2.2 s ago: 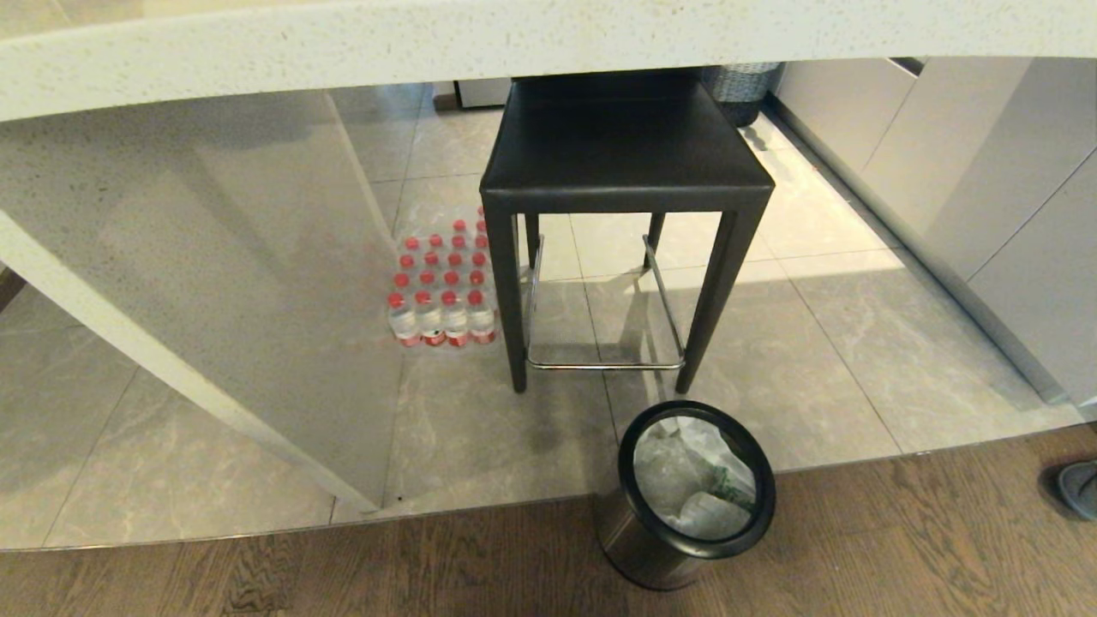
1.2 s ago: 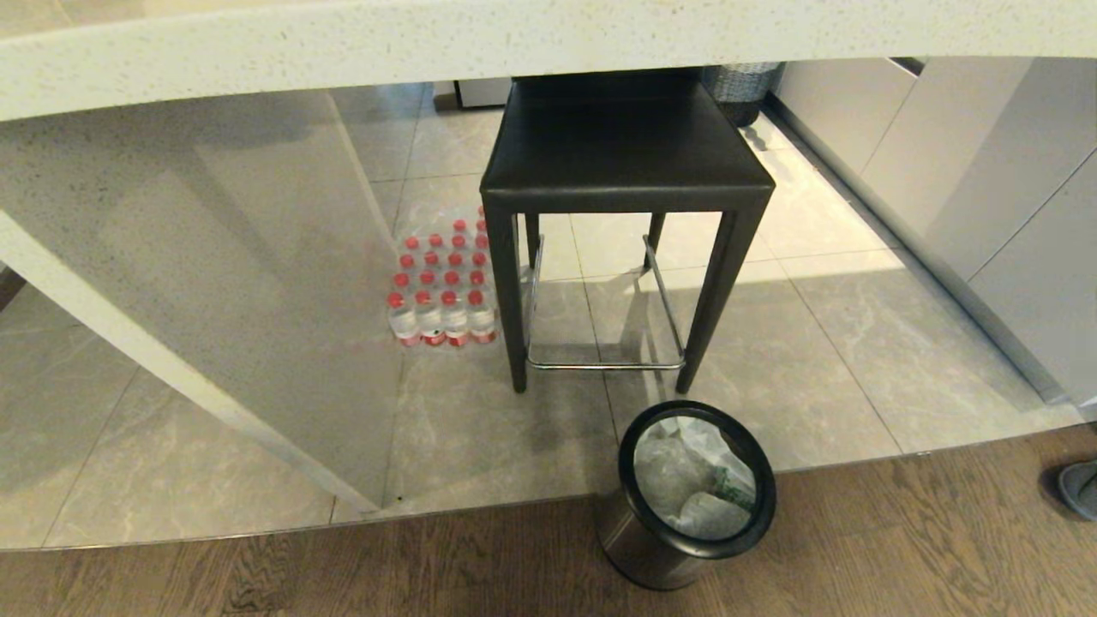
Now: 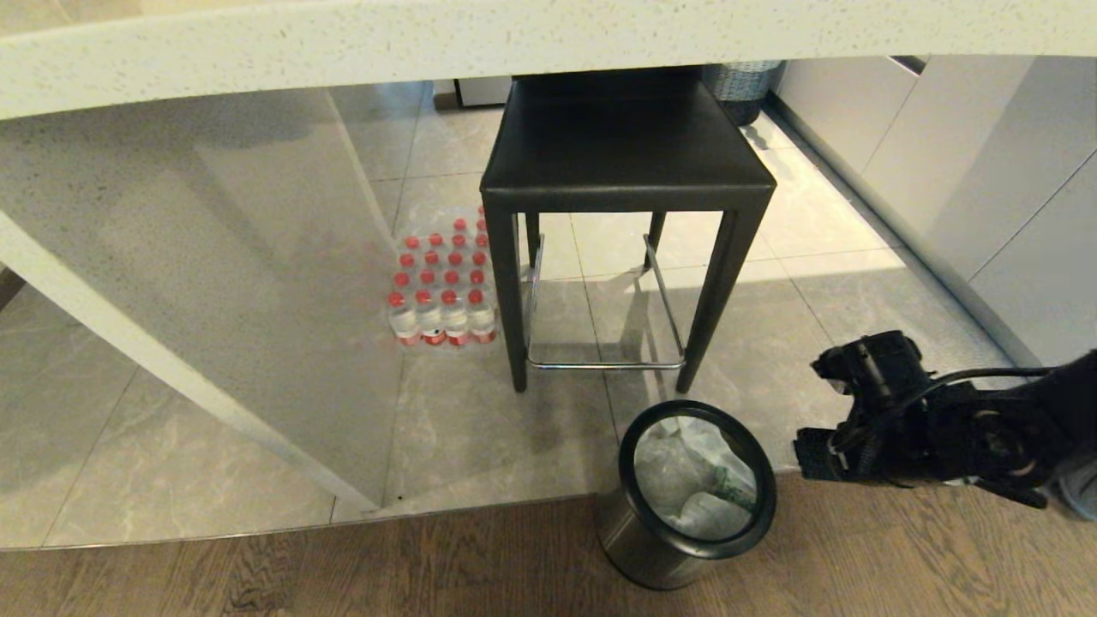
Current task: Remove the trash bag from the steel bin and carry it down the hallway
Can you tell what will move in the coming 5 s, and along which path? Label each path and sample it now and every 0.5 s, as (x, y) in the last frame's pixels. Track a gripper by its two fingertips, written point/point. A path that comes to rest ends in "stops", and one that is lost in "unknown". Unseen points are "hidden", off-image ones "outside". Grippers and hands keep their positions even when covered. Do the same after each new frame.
steel bin outer sleeve with black rim: (686, 495) (686, 495) (686, 495) (705, 478) (725, 452) (784, 425) (892, 427) (997, 442) (1023, 438) (997, 456) (957, 471)
white plastic trash bag: (692, 480) (692, 480) (692, 480) (710, 467) (723, 447) (748, 444) (752, 452) (740, 466) stops
robot's right gripper: (782, 442)/(849, 444) (738, 441)/(808, 440) (747, 447)/(785, 446) (766, 429)/(781, 429) (783, 400)/(800, 399) (875, 367)/(897, 367) (1087, 364)/outside outside outside outside (1043, 429)/(1063, 437)

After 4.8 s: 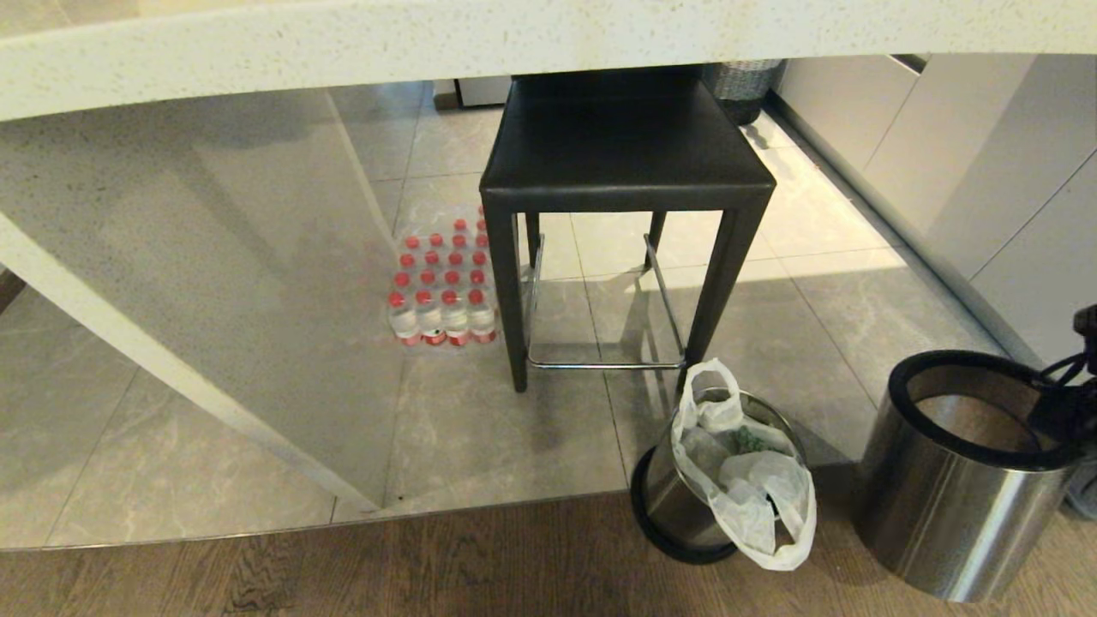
steel bin outer sleeve with black rim: (968, 473) (941, 468) (948, 478) (978, 501) stops
robot's right gripper: (1076, 419)/outside (1029, 427)/(1047, 435) (1017, 440)/(1069, 464) (1025, 438)/outside (978, 450)/(1030, 463) (938, 522)/(941, 522) (875, 542)/(913, 522) (827, 566)/(870, 511) (814, 583)/(854, 515) (782, 575)/(819, 507) (762, 551)/(803, 489)

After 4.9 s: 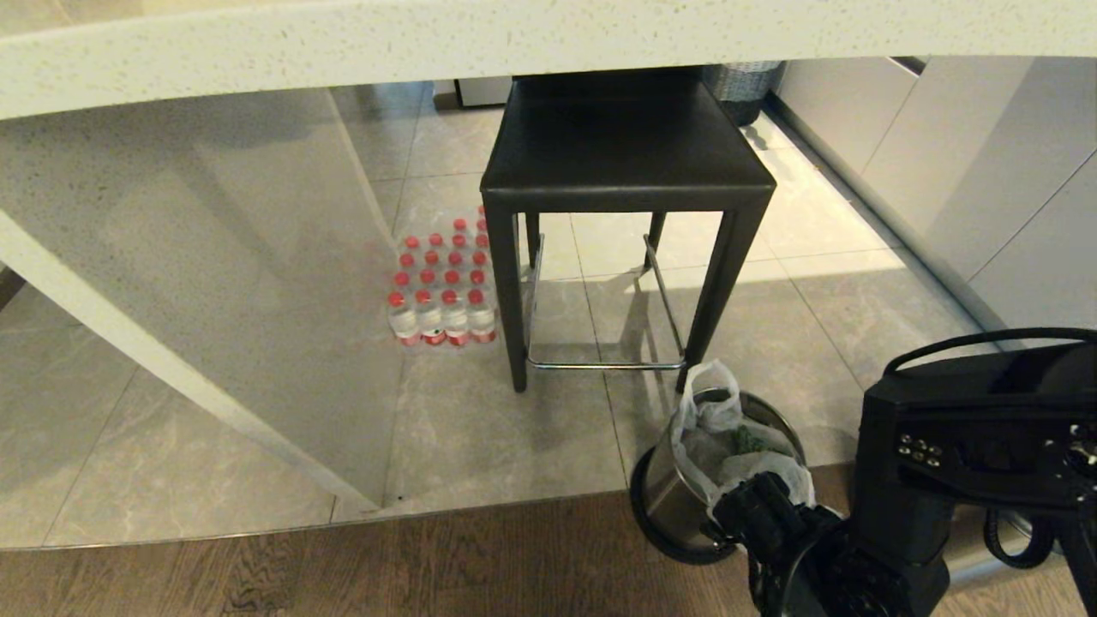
white plastic trash bag: (740, 466) (742, 461) (739, 455) (735, 452) (734, 452) (732, 451) (730, 449) (729, 447) stops
robot's right gripper: (765, 556)/(805, 493) (756, 539)/(799, 479) (753, 511)/(803, 457) (752, 486)/(809, 435) (750, 472)/(810, 423) (751, 467)/(810, 419) (748, 460)/(788, 424) (761, 432)/(762, 431) (764, 411)/(766, 410) (755, 388)/(757, 387) (736, 370)/(737, 369)

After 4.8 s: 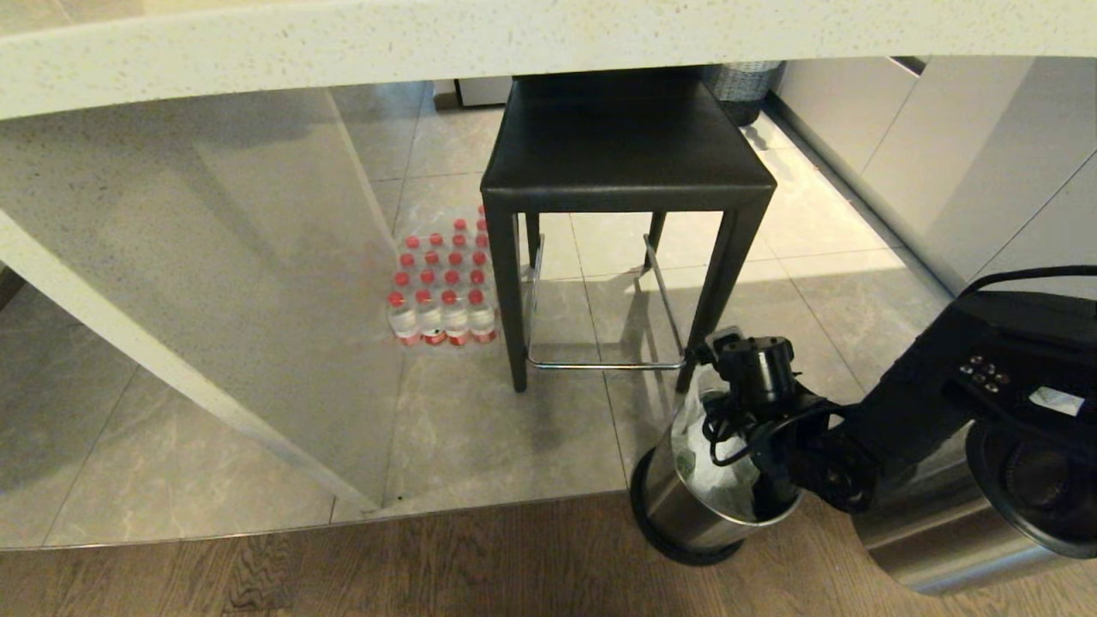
robot's right gripper: (740, 374)/(742, 373) (737, 373)/(739, 372) (739, 374)/(741, 373) (738, 376)/(740, 376) (737, 381)/(739, 380) (718, 381)/(754, 372) (709, 370)/(763, 359) (710, 360)/(771, 351) (719, 355)/(756, 350) (738, 354)/(739, 354) (751, 345)/(753, 345)

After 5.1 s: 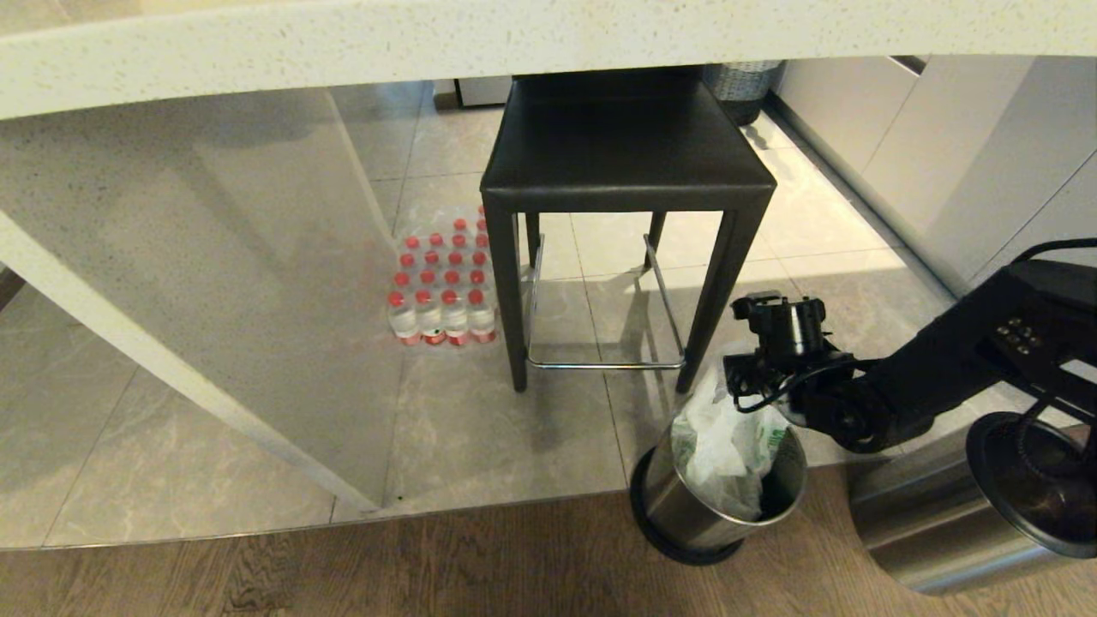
white plastic trash bag: (732, 435) (755, 431) (778, 427) (860, 493) (961, 565) (1038, 615) (897, 614) (968, 610) (961, 612) (947, 609) (970, 612)
robot's right gripper: (753, 344)/(755, 344) (787, 358)/(789, 358) (859, 354)/(862, 354) (999, 392)/(1002, 392) outside outside outside outside stops

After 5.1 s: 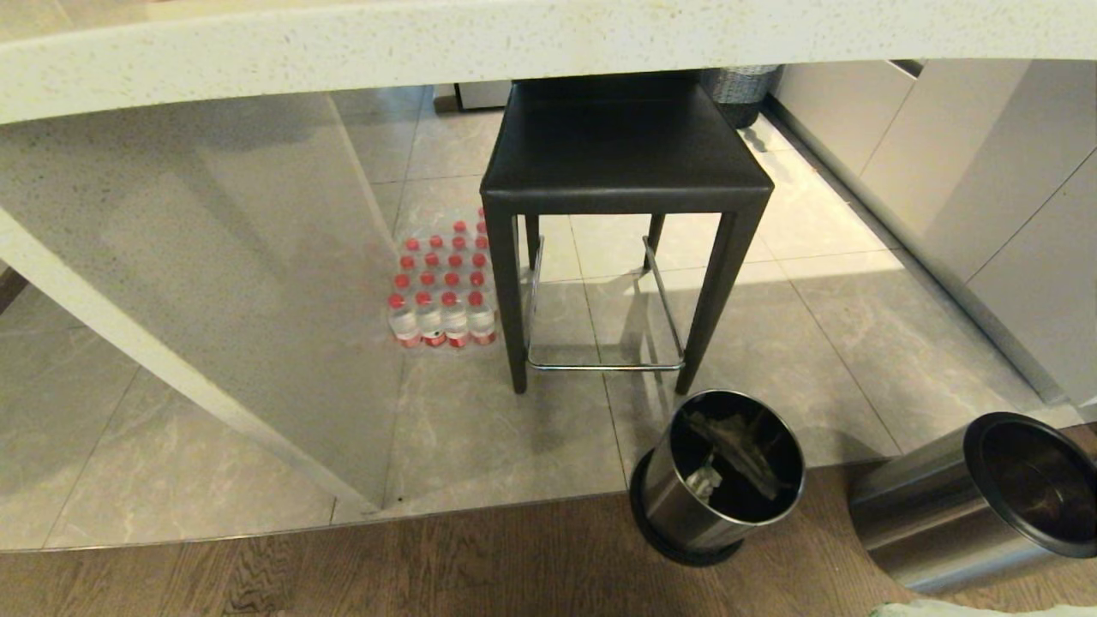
steel bin outer sleeve with black rim: (980, 502) (982, 503) (1003, 523) (1058, 588) (1076, 610) (1077, 606) (1078, 598) (1080, 590) hidden hidden (1087, 555)
steel inner bin with black base: (715, 478) (716, 479) (735, 485) (819, 526) (847, 540) (850, 535) (857, 526) (864, 516) (901, 514) (945, 513) (937, 491)
white plastic trash bag: (977, 614) (945, 609) (977, 615) (964, 613) (948, 614) (942, 614) (949, 611) (955, 607) (952, 608) stops

